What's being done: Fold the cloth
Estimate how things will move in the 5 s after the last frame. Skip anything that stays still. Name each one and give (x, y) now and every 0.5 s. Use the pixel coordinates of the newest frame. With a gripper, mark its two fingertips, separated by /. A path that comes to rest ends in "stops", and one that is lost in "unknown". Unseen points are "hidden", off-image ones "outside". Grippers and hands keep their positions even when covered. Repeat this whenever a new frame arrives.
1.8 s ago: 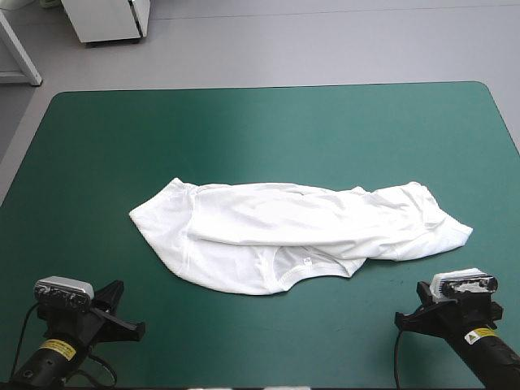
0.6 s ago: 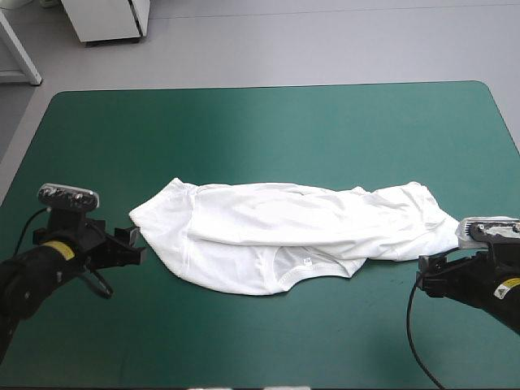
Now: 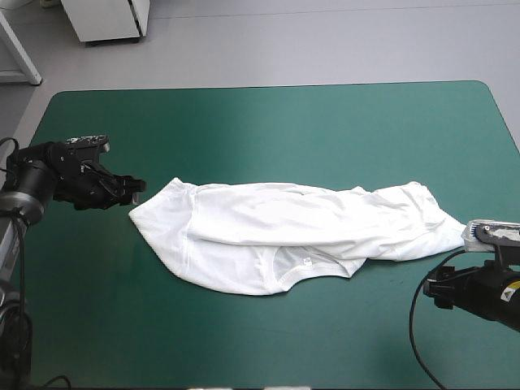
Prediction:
white T-shirt: (291, 231) (291, 231) (292, 231) (292, 230) (287, 192) (282, 153) (284, 97) (279, 115) (264, 146) (247, 181) (249, 186)
left gripper: (132, 182)/(134, 201) (154, 193)/(155, 214) (150, 208)/(149, 213) (150, 207)/(149, 212) (119, 144)/(119, 149) (87, 80)/(90, 86) (24, 15)/(27, 21) (41, 13)/(44, 19) (84, 33)/(87, 39) (152, 86)/(153, 90) (163, 98)/(158, 112)
right gripper: (436, 271)/(438, 304) (432, 255)/(432, 288) (367, 236)/(365, 261) (350, 263)/(350, 269) (366, 186)/(365, 192) (382, 109)/(380, 115) (486, 21)/(482, 27) outside outside (318, 66)/(317, 71) (337, 64)/(337, 84)

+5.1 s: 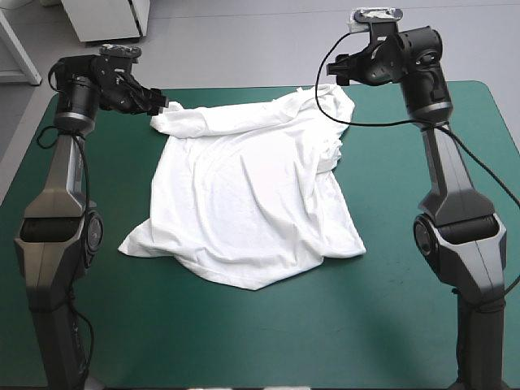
white T-shirt: (249, 186) (249, 186) (249, 186) (249, 186) (249, 186) (249, 186) (249, 175) (250, 151) (255, 124) (267, 135) (246, 120)
left gripper: (162, 98)/(156, 115) (139, 137)/(131, 156) (138, 222)/(130, 242) (143, 231)/(140, 249) (145, 238)/(143, 251) (143, 245)/(141, 250) (139, 215)/(138, 220) (112, 152)/(113, 157) (70, 76)/(72, 82) outside outside
right gripper: (342, 60)/(342, 85) (355, 100)/(356, 126) (378, 202)/(380, 229) (380, 214)/(382, 241) (367, 226)/(368, 245) (341, 241)/(341, 247) (339, 210)/(339, 215) (358, 144)/(358, 149) (392, 63)/(391, 70) outside outside

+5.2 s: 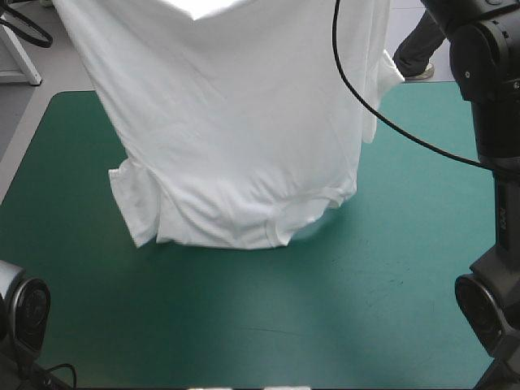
white T-shirt: (232, 110) (248, 119) (259, 139) (271, 204) (274, 241) (273, 241) (273, 241) (273, 241) (273, 241) (272, 241) (268, 212)
left gripper: outside outside (154, 149)/(153, 153) (136, 243)/(134, 247) (129, 275)/(129, 283) (125, 218)/(130, 240) (135, 278)/(130, 301) (137, 287)/(137, 306) (129, 300)/(128, 305) (129, 300)/(128, 305) (128, 250)/(128, 255)
right gripper: outside outside (348, 152)/(349, 157) (396, 268)/(398, 273) (395, 301)/(397, 311) (390, 244)/(394, 274) (397, 265)/(401, 294) (392, 273)/(395, 304) (390, 310)/(391, 339) (384, 318)/(384, 336) (386, 264)/(385, 270)

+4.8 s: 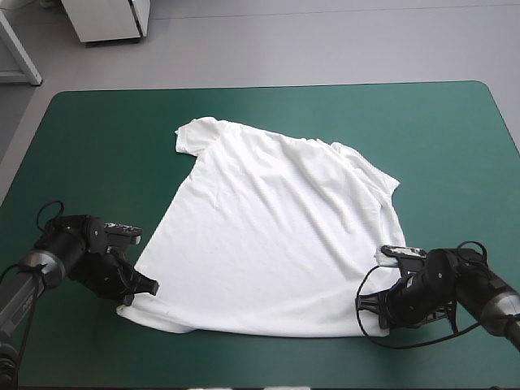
white T-shirt: (271, 241) (264, 178) (280, 101) (275, 138) (246, 122) (236, 103) (253, 142) (262, 186) (267, 213) (272, 240) (273, 247)
left gripper: (129, 300)/(128, 305) (126, 189)/(128, 196) (28, 35)/(32, 41) (45, 12)/(48, 19) outside (135, 79)/(136, 84) (140, 141)/(140, 145) (145, 225)/(144, 233) (143, 255)/(143, 271) (141, 285)/(142, 309) (138, 267)/(141, 292)
right gripper: (383, 323)/(383, 328) (388, 194)/(387, 200) (471, 18)/(469, 25) outside outside (353, 98)/(353, 103) (363, 157)/(365, 162) (376, 234)/(379, 243) (377, 256)/(381, 274) (377, 279)/(383, 306) (385, 262)/(390, 292)

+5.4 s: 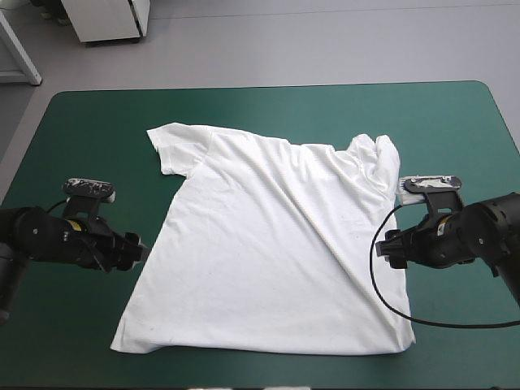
white T-shirt: (273, 247) (273, 247) (273, 247) (272, 232) (270, 194) (267, 156) (262, 144) (263, 108) (261, 115) (261, 142) (265, 186)
left gripper: (136, 237)/(141, 261) (158, 223)/(160, 239) (180, 209)/(180, 217) (183, 183)/(182, 188) (154, 139)/(155, 144) (126, 95)/(128, 101) (117, 77)/(119, 83) (129, 51)/(131, 56) (147, 81)/(148, 86) (155, 146)/(154, 151) (151, 225)/(149, 230)
right gripper: (393, 236)/(396, 267) (388, 233)/(391, 263) (383, 230)/(385, 259) (382, 206)/(383, 232) (389, 149)/(389, 165) (396, 91)/(395, 98) (397, 64)/(395, 70) (378, 25)/(376, 31) (364, 72)/(364, 77) (363, 140)/(364, 145) (376, 220)/(378, 225)

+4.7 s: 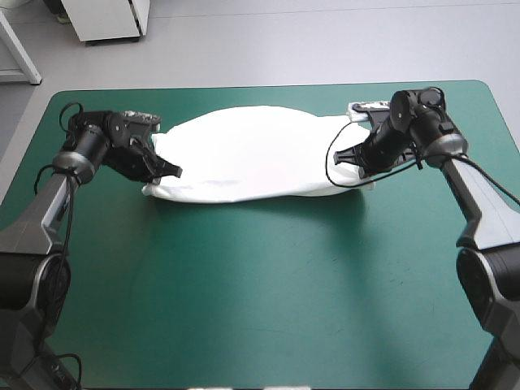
white T-shirt: (261, 155) (269, 212) (269, 228) (269, 228) (270, 228) (270, 228) (273, 228) (268, 228) stops
left gripper: (158, 180)/(156, 184) (146, 262)/(144, 267) (150, 276)/(147, 285) (153, 226)/(150, 242) (156, 187)/(152, 209) (156, 185)/(152, 207) (156, 183)/(151, 205) (156, 183)/(151, 205) (151, 197)/(146, 220) (146, 214)/(139, 237) (143, 223)/(136, 247)
right gripper: (363, 171)/(365, 176) (386, 259)/(388, 265) (381, 260)/(383, 273) (395, 218)/(394, 235) (406, 188)/(403, 205) (406, 202)/(405, 208) (425, 207)/(424, 212) (367, 206)/(367, 211) (364, 219)/(366, 231) (373, 234)/(376, 256) (377, 242)/(381, 269)

